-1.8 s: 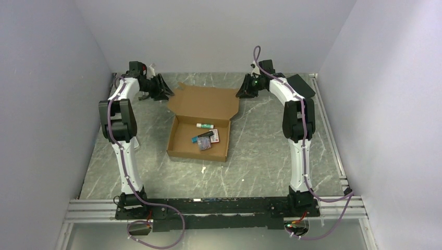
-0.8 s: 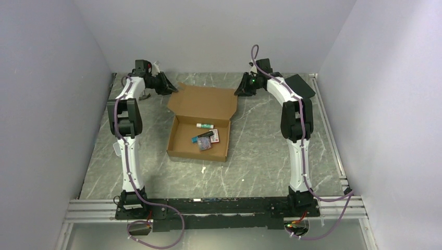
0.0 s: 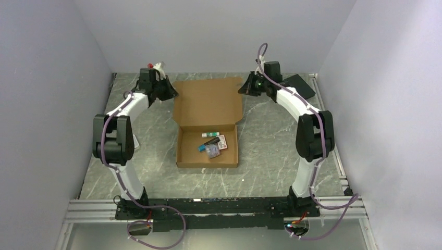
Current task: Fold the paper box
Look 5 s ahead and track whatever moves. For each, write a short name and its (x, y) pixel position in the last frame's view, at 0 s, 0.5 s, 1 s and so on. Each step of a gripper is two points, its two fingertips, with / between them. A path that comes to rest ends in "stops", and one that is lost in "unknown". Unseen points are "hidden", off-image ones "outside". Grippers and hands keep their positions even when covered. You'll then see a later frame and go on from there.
brown cardboard box: (208, 125) (210, 128) (215, 124) (221, 119) (226, 118) (227, 123) (228, 126) stops
green and white glue stick: (211, 135) (213, 142) (218, 138) (224, 133) (227, 131) (228, 135) (229, 138) (229, 137) (229, 136) stops
black marker with blue cap: (209, 144) (211, 151) (216, 148) (222, 142) (226, 141) (227, 145) (228, 148) (228, 148) (228, 148) stops
small red and white pack: (222, 142) (224, 150) (230, 146) (235, 140) (240, 139) (241, 143) (242, 146) (242, 146) (242, 146) stops
clear tub of paper clips: (213, 151) (215, 158) (220, 154) (227, 149) (231, 147) (233, 152) (234, 155) (234, 155) (235, 155) stops
robot's left gripper: (178, 94)/(178, 94) (179, 98)/(179, 98) (182, 100)/(182, 100) (190, 91)/(190, 91) (194, 95)/(194, 95) (193, 103)/(193, 103) (195, 106)/(195, 106) (195, 106)/(195, 106) (195, 106)/(195, 106) (183, 105)/(200, 112) (182, 108)/(194, 109)
robot's right gripper: (238, 92)/(239, 92) (242, 98)/(242, 98) (247, 93)/(247, 93) (254, 87)/(254, 87) (257, 93)/(257, 93) (259, 99)/(259, 99) (256, 100)/(260, 100) (255, 94)/(259, 93) (257, 97)/(257, 97) (259, 98)/(259, 98) (261, 99)/(262, 99)

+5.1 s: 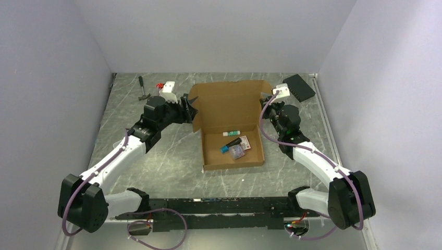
brown cardboard box: (231, 126) (231, 124) (229, 116) (230, 116) (232, 116) (233, 121) (233, 125) (233, 127) (232, 129) stops
green and white glue stick: (231, 133) (231, 132) (230, 127) (230, 124) (231, 123) (231, 125) stops
black marker with blue cap: (231, 145) (231, 144) (229, 136) (229, 133) (230, 132) (231, 134) stops
small red and white pack: (244, 143) (244, 142) (242, 133) (243, 131) (243, 130) (244, 133) stops
clear tub of paper clips: (237, 152) (237, 151) (236, 143) (235, 140) (235, 138) (236, 140) stops
robot's left gripper: (185, 109)/(197, 110) (194, 104)/(198, 104) (196, 96)/(196, 96) (199, 93)/(199, 93) (201, 98)/(201, 98) (201, 106)/(201, 106) (202, 110)/(202, 110) (201, 114)/(201, 114) (201, 117)/(201, 117) stops
robot's right gripper: (262, 98)/(262, 98) (262, 98)/(262, 98) (259, 90)/(260, 90) (259, 88)/(259, 88) (261, 92)/(262, 92) (263, 99)/(263, 99) (263, 105)/(264, 105) (261, 118)/(262, 118) (260, 122)/(261, 121) (257, 126)/(265, 123) (267, 135)/(278, 127)

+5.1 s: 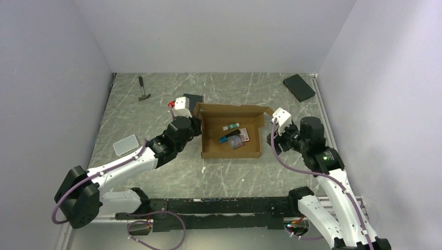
brown cardboard box: (231, 131) (231, 131) (231, 131) (231, 131) (231, 132) (233, 136) (235, 139) (235, 141) stops
robot's left gripper: (201, 120)/(201, 120) (201, 121)/(201, 121) (201, 122)/(201, 122) (201, 122)/(201, 122) (201, 122)/(201, 122) (195, 132)/(205, 132) (183, 141)/(196, 144) (193, 144)/(208, 145) (199, 144)/(210, 144) (201, 145)/(210, 144) (197, 141)/(209, 140)
robot's right gripper: (267, 141)/(278, 129) (254, 131)/(260, 111) (244, 121)/(247, 106) (243, 122)/(244, 102) (242, 113)/(242, 108) (246, 123)/(246, 123) (245, 151)/(245, 150) (246, 163)/(245, 153) (252, 147)/(252, 144) (258, 140)/(258, 140) (264, 132)/(274, 128)

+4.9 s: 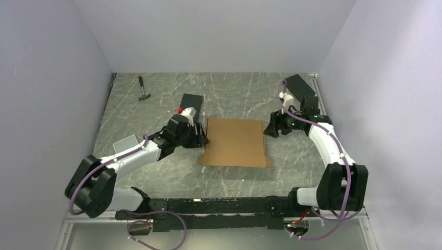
brown cardboard box: (235, 142) (235, 142) (235, 142) (235, 142) (235, 142) (234, 141) (229, 136) (225, 131) (226, 129) (227, 129) (229, 125)
robot's left gripper: (198, 142)/(209, 141) (190, 150)/(204, 148) (192, 152)/(203, 146) (201, 150)/(210, 143) (208, 148)/(214, 142) (210, 148)/(214, 142) (205, 145)/(209, 137) (202, 143)/(205, 132) (204, 141)/(206, 130) (205, 141)/(207, 130) (202, 139)/(205, 122)
robot's right gripper: (264, 132)/(273, 128) (260, 139)/(267, 140) (261, 141)/(263, 143) (261, 141)/(263, 143) (261, 141)/(263, 143) (262, 140)/(265, 143) (267, 130)/(277, 120) (240, 152)/(238, 129) (234, 149)/(232, 129) (232, 139)/(232, 126) (233, 135)/(234, 122)

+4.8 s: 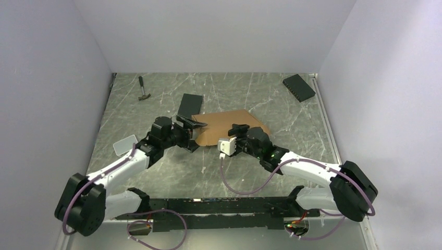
brown cardboard box: (228, 128) (232, 117) (235, 110) (232, 122) (229, 130) (229, 132) (229, 135) (229, 135) (229, 135) (223, 135) (219, 137)
robot's left gripper: (204, 141)/(206, 124) (184, 133)/(191, 121) (178, 144)/(188, 137) (179, 149)/(189, 142) (182, 152)/(193, 144) (185, 146)/(199, 139) (192, 136)/(207, 132) (194, 137)/(209, 135) (196, 141)/(210, 138) (196, 137)/(210, 134) (184, 129)/(199, 127)
robot's right gripper: (232, 137)/(232, 125) (236, 127)/(241, 114) (241, 112)/(248, 108) (238, 121)/(242, 126) (237, 125)/(240, 131) (237, 128)/(244, 134) (242, 128)/(252, 131) (256, 116)/(263, 114) (251, 126)/(251, 126) (239, 137)/(240, 137) (237, 136)/(238, 135)

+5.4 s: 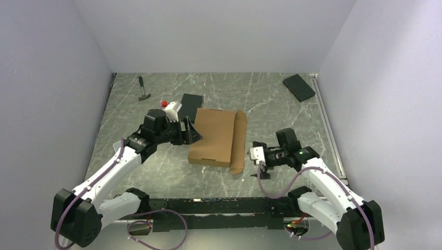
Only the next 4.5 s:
robot's right gripper: (251, 174)/(248, 153) (243, 180)/(238, 166) (238, 176)/(236, 168) (236, 173)/(235, 169) (235, 167)/(235, 166) stops

